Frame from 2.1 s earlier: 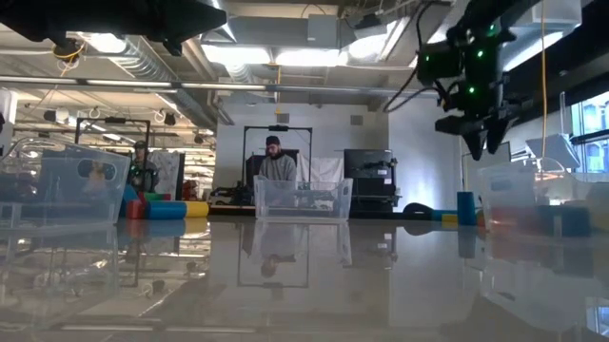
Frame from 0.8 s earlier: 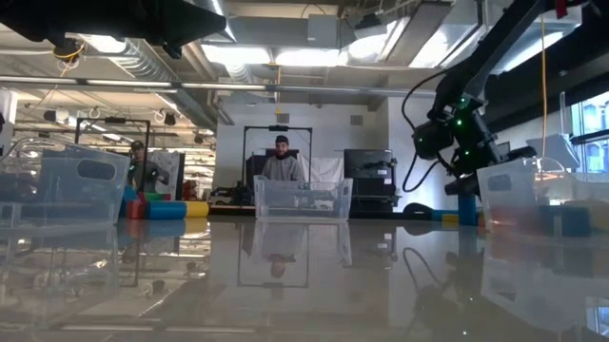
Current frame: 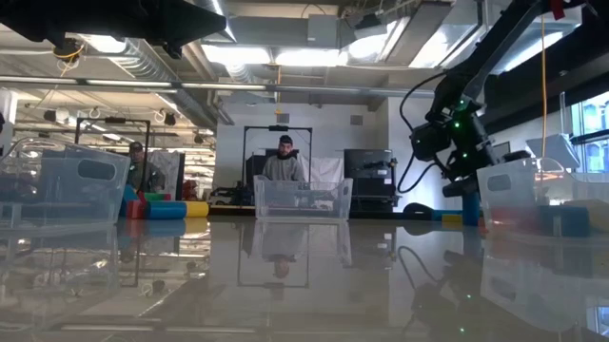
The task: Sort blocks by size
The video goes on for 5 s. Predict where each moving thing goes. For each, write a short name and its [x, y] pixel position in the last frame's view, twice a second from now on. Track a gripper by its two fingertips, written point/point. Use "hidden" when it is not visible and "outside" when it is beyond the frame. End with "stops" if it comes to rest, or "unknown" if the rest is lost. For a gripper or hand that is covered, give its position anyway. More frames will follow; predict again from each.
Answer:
robot's right gripper: [505, 214]/[506, 213] [507, 195]/[508, 194] [512, 192]/[514, 191] [512, 200]/[524, 194] [509, 212]/[519, 204] [520, 213]/[527, 205] [525, 211]/[526, 208] [528, 215]/[528, 215] [500, 208]/[508, 202] [491, 214]/[503, 206] [497, 217]/[508, 210]

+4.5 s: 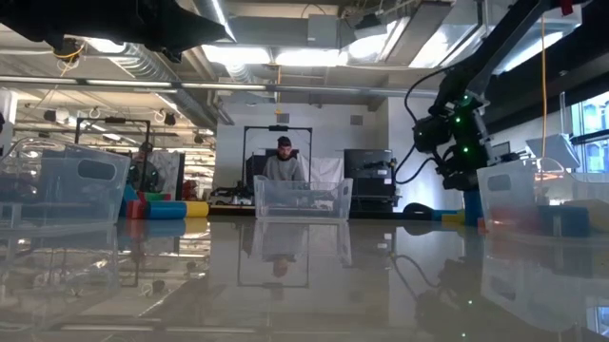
blue cylinder block: [474, 208] [465, 208] [456, 208] [449, 208] stops
yellow cylinder block: [470, 217] [462, 217] [454, 217] [448, 218] stops
robot's right gripper: [491, 215]/[504, 207] [496, 217]/[507, 210] [470, 221]/[481, 217] [480, 200]/[490, 194] [503, 211]/[515, 204] [490, 220]/[503, 214] [469, 220]/[482, 217] [510, 209]/[518, 203] [512, 210]/[520, 204] [525, 208]/[529, 203] [526, 216]/[527, 209]

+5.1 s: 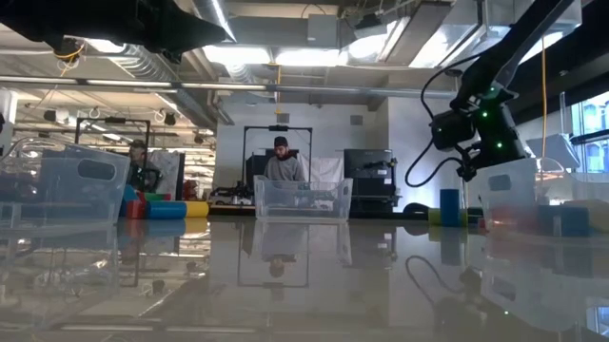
green block: hidden hidden hidden hidden hidden [500, 178] [498, 126] [519, 107] [563, 143] [566, 162] [545, 209]
robot's left gripper: [225, 34]/[225, 33] [224, 35]/[224, 35] [225, 33]/[225, 33] [225, 35]/[224, 35] [224, 35]/[224, 35] [225, 34]/[225, 34] [225, 33]/[225, 33] [223, 31]/[223, 31] [221, 21]/[221, 21] stops
robot's right gripper: [526, 216]/[527, 209] [517, 213]/[521, 207] [517, 209]/[520, 203] [513, 221]/[514, 216] [516, 220]/[516, 219] [501, 177]/[502, 176] [489, 124]/[490, 126] [516, 95]/[515, 99] [565, 148]/[563, 150] [556, 167]/[556, 169] [507, 120]/[506, 133]

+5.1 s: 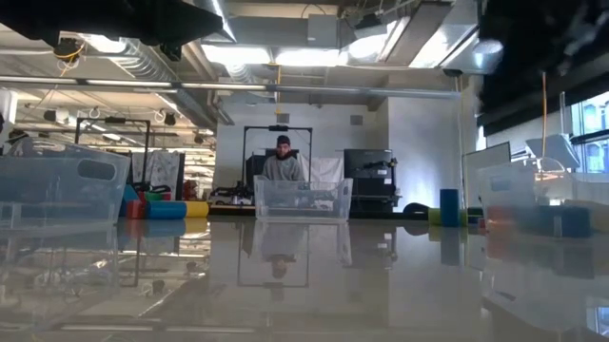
red cylinder block: [158, 199] [158, 199] [158, 199] [158, 199] [158, 199] [159, 200] [166, 195] [198, 165] [235, 130] [295, 74] [354, 88]
robot's left gripper: [222, 23]/[222, 22] [213, 72]/[220, 67] [192, 116]/[204, 118] [171, 160]/[185, 164] [162, 186]/[178, 192] [163, 198]/[177, 204] [171, 200]/[175, 201] [195, 177]/[198, 178] [250, 125]/[252, 124] [300, 53]/[302, 48] [331, 53]/[333, 48]
robot's right gripper: [474, 93]/[472, 109] [398, 69]/[395, 82] [347, 108]/[350, 116] [340, 137]/[344, 143] [340, 137]/[345, 143] [340, 137]/[345, 143] [340, 137]/[345, 143] [340, 137]/[345, 144] [340, 129]/[346, 132] [337, 88]/[346, 87] [355, 60]/[365, 55]

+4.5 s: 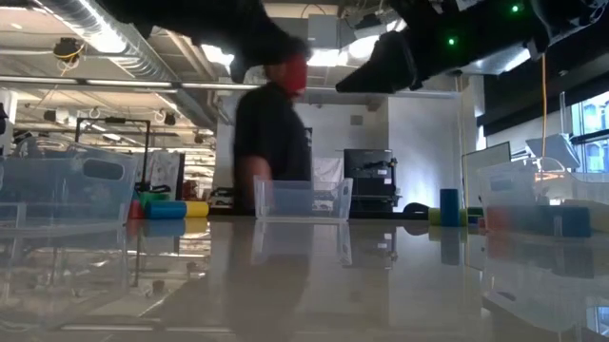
red cylinder block: [295, 74] [354, 88] [413, 103] [467, 122] [501, 164] [533, 208] stops
robot's left gripper: [300, 53]/[302, 48] [331, 53]/[333, 48] [403, 75]/[407, 71] [484, 102]/[489, 99] [509, 143]/[515, 140] [495, 134]/[510, 128] [408, 118]/[412, 115] [318, 79]/[316, 72] [308, 70]/[306, 62] [304, 78]/[301, 71] [304, 79]/[301, 72]
robot's right gripper: [337, 88]/[346, 87] [355, 60]/[365, 55] outside outside outside outside outside outside outside outside outside

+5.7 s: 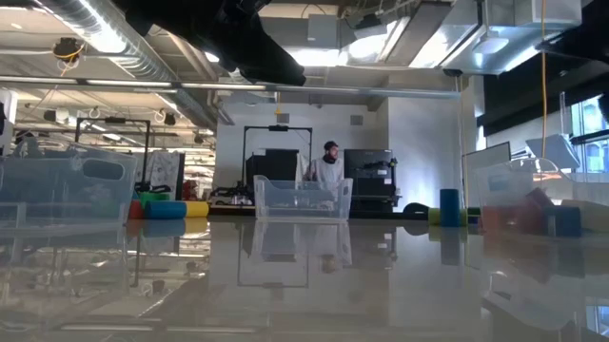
reddish-orange block: hidden hidden hidden hidden hidden hidden hidden [595, 109] [601, 135] hidden hidden

